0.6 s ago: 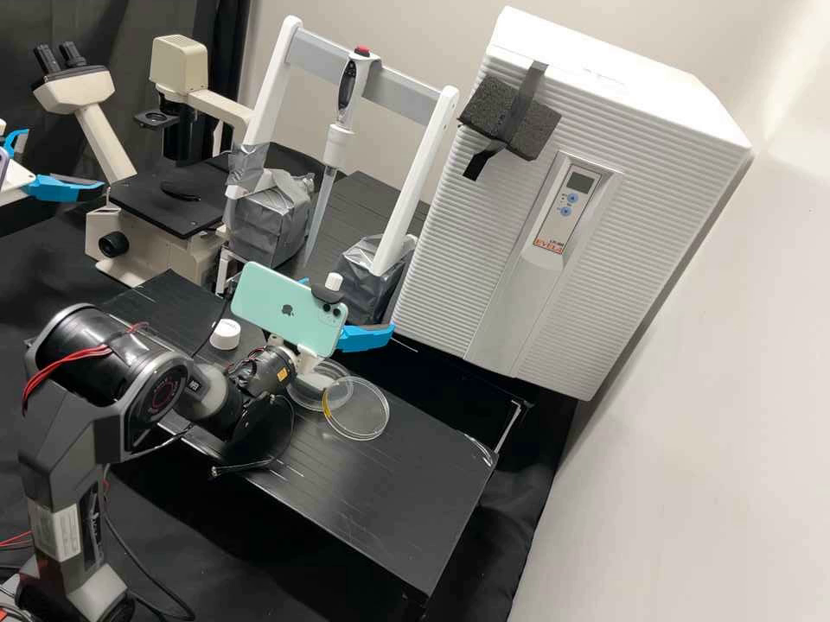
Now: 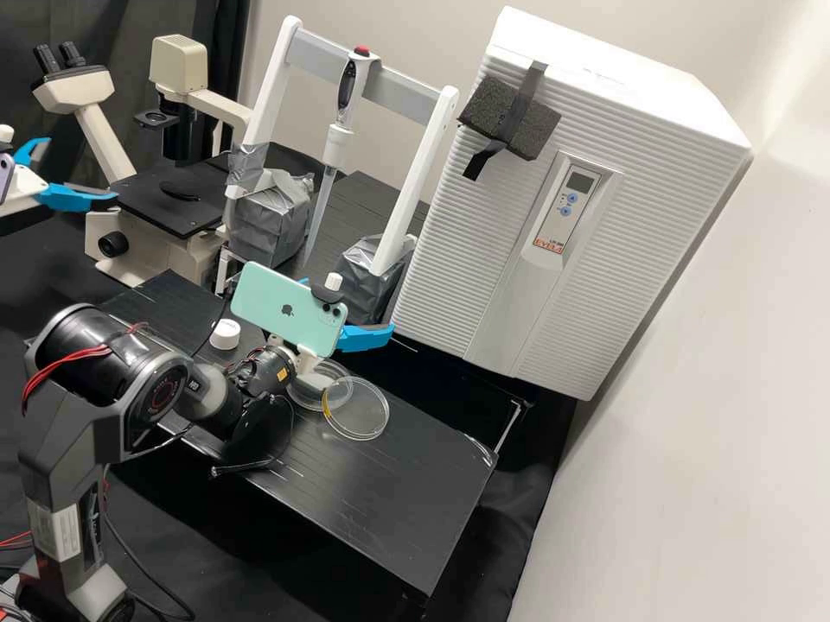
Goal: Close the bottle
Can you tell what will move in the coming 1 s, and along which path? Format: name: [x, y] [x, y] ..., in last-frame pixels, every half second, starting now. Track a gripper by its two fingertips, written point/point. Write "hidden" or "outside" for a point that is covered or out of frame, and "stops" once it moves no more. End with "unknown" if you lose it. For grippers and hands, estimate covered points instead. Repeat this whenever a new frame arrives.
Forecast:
robot's left gripper: [127, 209]/[58, 156] [148, 261]/[120, 186] [144, 291]/[126, 215]

